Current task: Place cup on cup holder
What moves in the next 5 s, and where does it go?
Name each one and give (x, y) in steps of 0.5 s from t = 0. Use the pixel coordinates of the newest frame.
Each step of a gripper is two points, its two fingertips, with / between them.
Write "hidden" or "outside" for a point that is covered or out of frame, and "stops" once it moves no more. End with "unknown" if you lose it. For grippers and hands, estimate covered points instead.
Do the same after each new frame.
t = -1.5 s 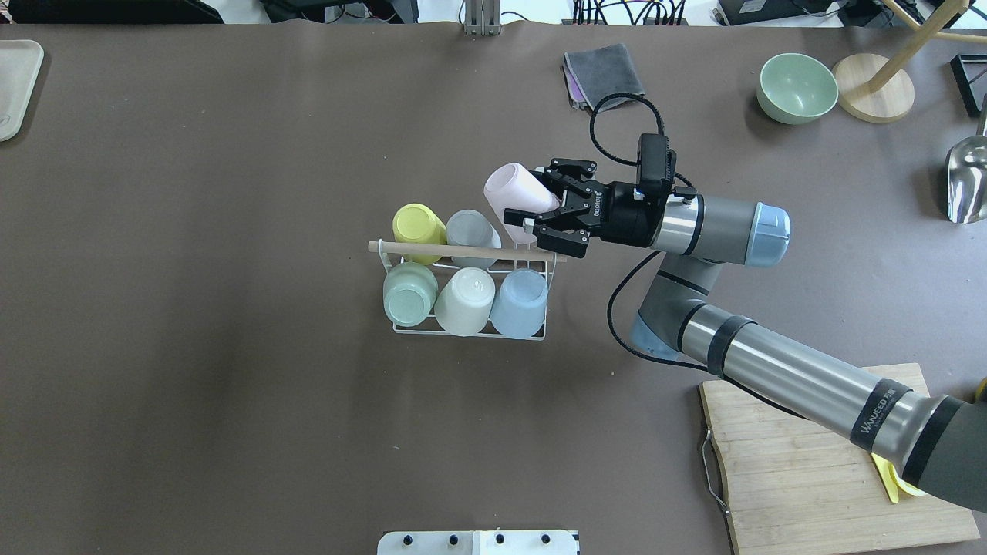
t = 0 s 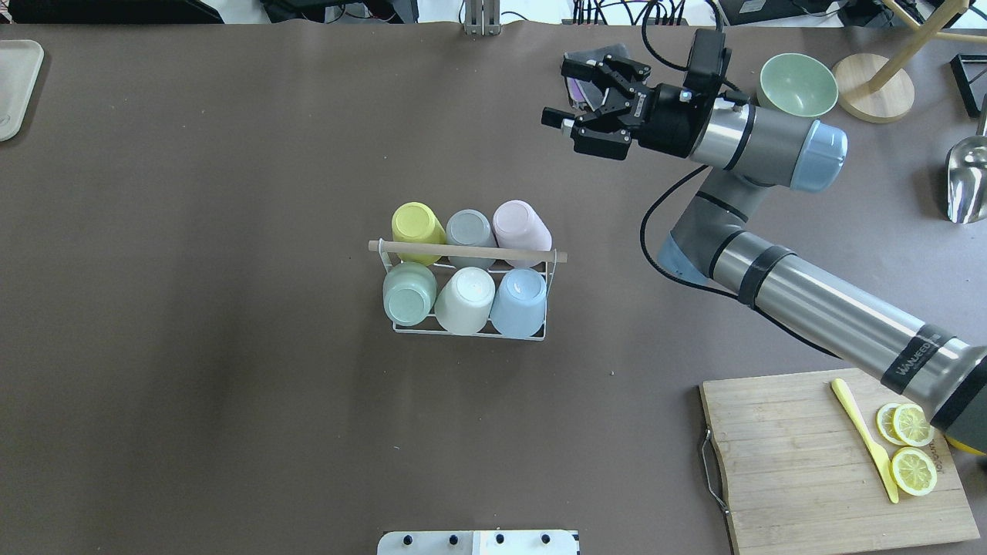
robot's right gripper: (543, 112)/(562, 66) (575, 16)/outside (612, 28)/(658, 8) (664, 65)/(719, 52) (838, 83)/(904, 66) outside outside outside stops

